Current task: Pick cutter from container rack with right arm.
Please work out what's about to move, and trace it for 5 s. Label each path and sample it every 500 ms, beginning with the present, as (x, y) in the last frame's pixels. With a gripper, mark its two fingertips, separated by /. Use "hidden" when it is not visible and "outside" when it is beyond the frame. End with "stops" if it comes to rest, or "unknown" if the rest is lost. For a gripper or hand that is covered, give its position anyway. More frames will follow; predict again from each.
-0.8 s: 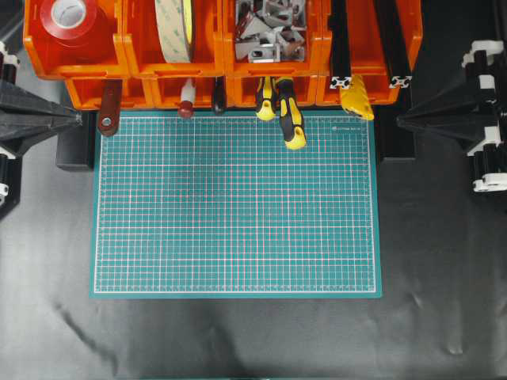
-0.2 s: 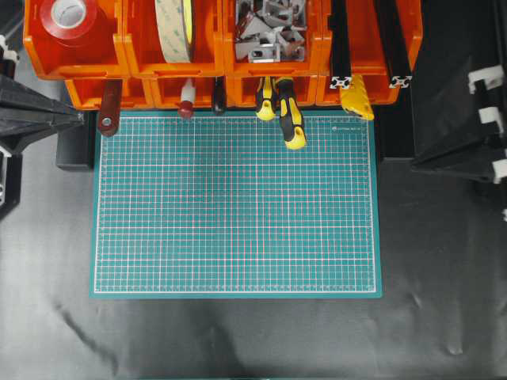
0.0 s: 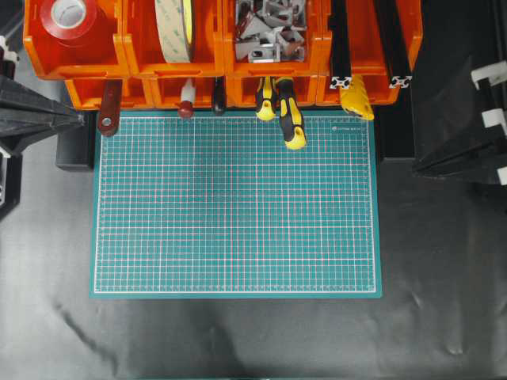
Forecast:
yellow utility cutter: (354, 86) (354, 86) (354, 86) (354, 86) (354, 86) (354, 86) (354, 86) (354, 86) (355, 86) (358, 91) (368, 121)
robot's left gripper: (84, 114)/(83, 122) (79, 124)/(78, 131) (77, 124)/(76, 131) (78, 126)/(77, 133) (78, 127)/(77, 134) (73, 127)/(72, 134) (66, 124)/(65, 131) (66, 124)/(65, 131) (61, 123)/(60, 130) stops
robot's right gripper: (422, 181)/(419, 170) (408, 187)/(406, 177) (400, 182)/(402, 173) (384, 189)/(394, 132) (369, 168)/(377, 119) (352, 156)/(362, 108) (344, 146)/(354, 101) (339, 149)/(347, 107) (343, 140)/(350, 113) (345, 143)/(350, 124) (355, 171)/(362, 152)

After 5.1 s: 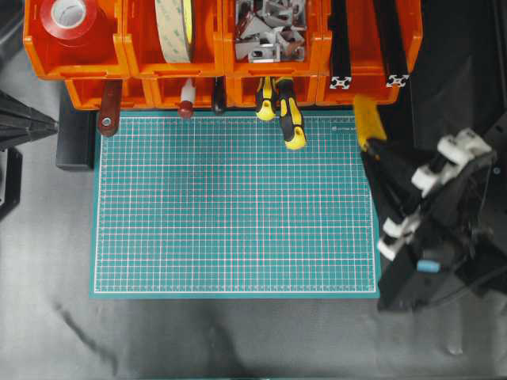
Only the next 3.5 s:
yellow utility cutter: (370, 127) (360, 182) (382, 175) stops
robot's left gripper: (59, 122)/(58, 129) (56, 120)/(55, 127) (54, 120)/(53, 126) (42, 117)/(41, 124) (33, 107)/(31, 114) (36, 108)/(35, 115) (32, 106)/(31, 113) (38, 109)/(37, 116)
robot's right gripper: (353, 182)/(360, 163) (333, 233)/(335, 225) (337, 227)/(340, 219) (343, 216)/(345, 206) (369, 235)/(363, 223) (430, 215)/(425, 203) (468, 147)/(465, 137) (445, 162)/(442, 151)

